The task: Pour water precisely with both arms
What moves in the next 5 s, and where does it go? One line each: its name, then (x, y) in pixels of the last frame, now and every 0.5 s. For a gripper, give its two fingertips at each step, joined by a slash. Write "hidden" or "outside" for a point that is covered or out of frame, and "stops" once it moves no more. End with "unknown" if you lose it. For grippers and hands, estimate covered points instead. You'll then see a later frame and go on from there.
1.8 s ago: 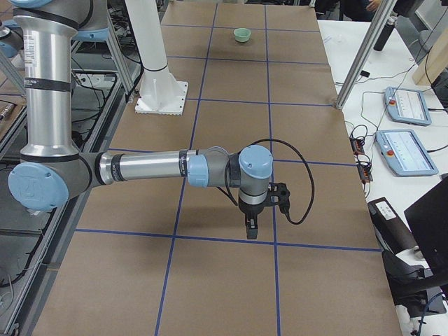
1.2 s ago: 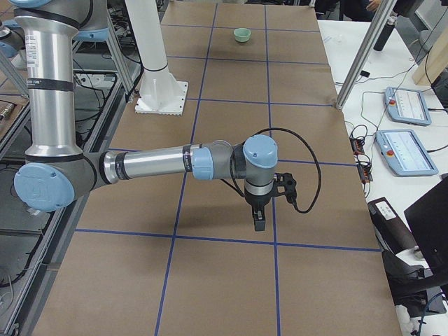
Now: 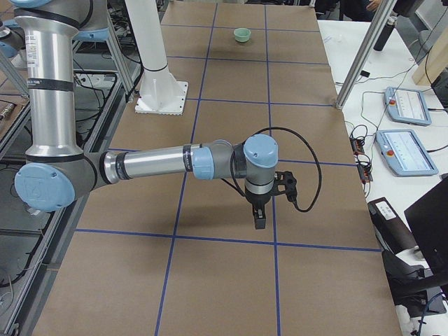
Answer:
light green bowl: (242, 35) (242, 35) (242, 35) (242, 35) (242, 35) (242, 35) (242, 35) (246, 37) (252, 40) (259, 43) (262, 50)
robot's left gripper: outside outside (259, 9)/(259, 13) (244, 19)/(243, 24) (241, 23)/(239, 28) (243, 27)/(241, 30) (244, 29)/(243, 31) (242, 32)/(242, 32) (248, 33)/(248, 33) (259, 38)/(259, 38) (261, 45)/(261, 45)

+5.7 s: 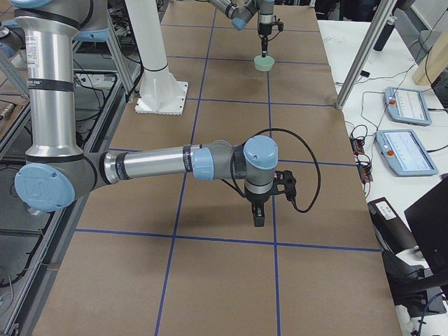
light green bowl: (264, 64) (258, 75) (252, 87) (247, 98) stops
robot's left gripper: (262, 60)/(262, 60) (252, 79)/(252, 79) (245, 90)/(245, 90) (245, 91)/(245, 91) (244, 92)/(244, 92) (245, 88)/(245, 92) (250, 69)/(250, 75) (255, 42)/(252, 49) (262, 20)/(258, 27) (262, 4)/(258, 11) (261, 2)/(258, 10)
robot's right gripper: (254, 199)/(257, 223) (254, 198)/(257, 222) (255, 197)/(257, 222) (255, 197)/(258, 221) (255, 197)/(258, 221) (255, 195)/(258, 219) (256, 176)/(257, 199) (254, 161)/(253, 182) (248, 141)/(244, 161) (242, 133)/(235, 148) (237, 140)/(226, 152)

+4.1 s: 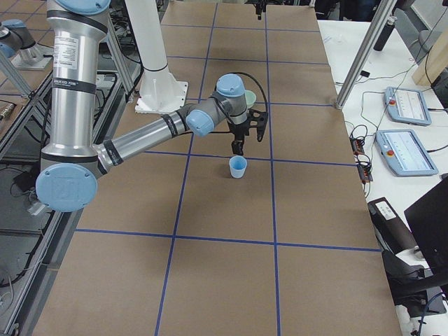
robot's left gripper: (263, 14)/(258, 21) (262, 3)/(258, 10) stops
robot's right gripper: (247, 137)/(241, 155) (240, 134)/(232, 149) (236, 141)/(225, 152) (238, 147)/(228, 157) (238, 152)/(226, 161) (235, 156)/(223, 165) (239, 160)/(226, 169) (244, 163)/(230, 172) (247, 165)/(233, 174) (248, 169)/(233, 177) (247, 174)/(235, 181)

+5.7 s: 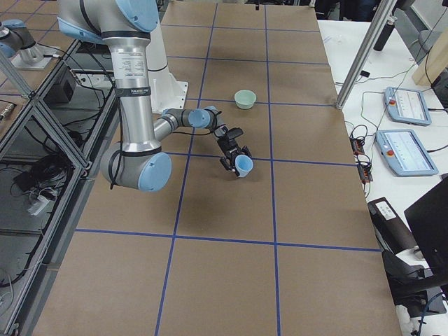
light blue cup: (243, 166) (248, 157) (252, 144) (257, 131) (248, 119) (239, 107) (233, 100) (229, 96) (229, 94) stops
robot's right gripper: (252, 169)/(241, 175) (257, 160)/(246, 166) (260, 144)/(252, 152) (262, 130)/(257, 138) (256, 115)/(256, 123) (241, 104)/(245, 112) (228, 98)/(234, 105) (225, 96)/(232, 102) (228, 96)/(236, 102) (229, 98)/(236, 104) (230, 95)/(237, 100)

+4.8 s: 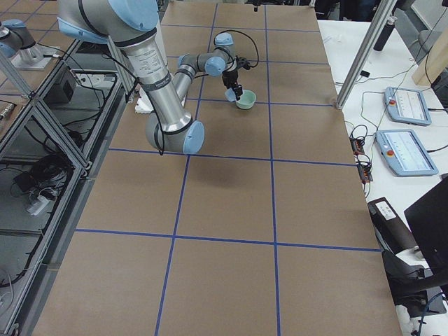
light blue cup: (233, 94) (231, 92) (232, 90) (232, 87) (233, 83) (234, 79) (238, 80) (243, 82) (251, 82) (260, 83) (264, 106)
robot's right gripper: (231, 95)/(238, 101) (228, 94)/(235, 99) (229, 92)/(235, 98) (228, 91)/(235, 96) (229, 87)/(235, 91) (229, 83)/(235, 87) (232, 82)/(237, 86) (240, 86)/(246, 91) (247, 82)/(251, 89) (265, 88)/(263, 95) (282, 112)/(276, 119)

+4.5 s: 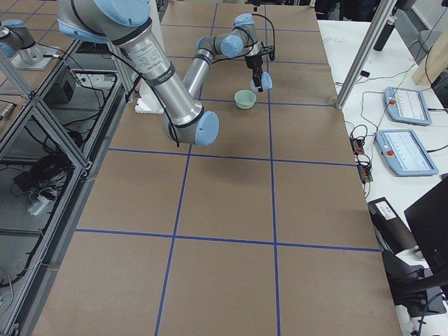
light blue cup: (261, 83) (264, 109) (268, 135) (269, 157) (264, 165) (260, 172) (256, 178) stops
robot's right gripper: (267, 90)/(265, 97) (283, 115)/(276, 122) (283, 143)/(273, 150) (275, 165)/(264, 171) (266, 181)/(255, 187) (264, 182)/(251, 189) (267, 178)/(252, 186) (261, 177)/(246, 184) (251, 165)/(236, 172) (252, 148)/(237, 155) (262, 135)/(248, 141)

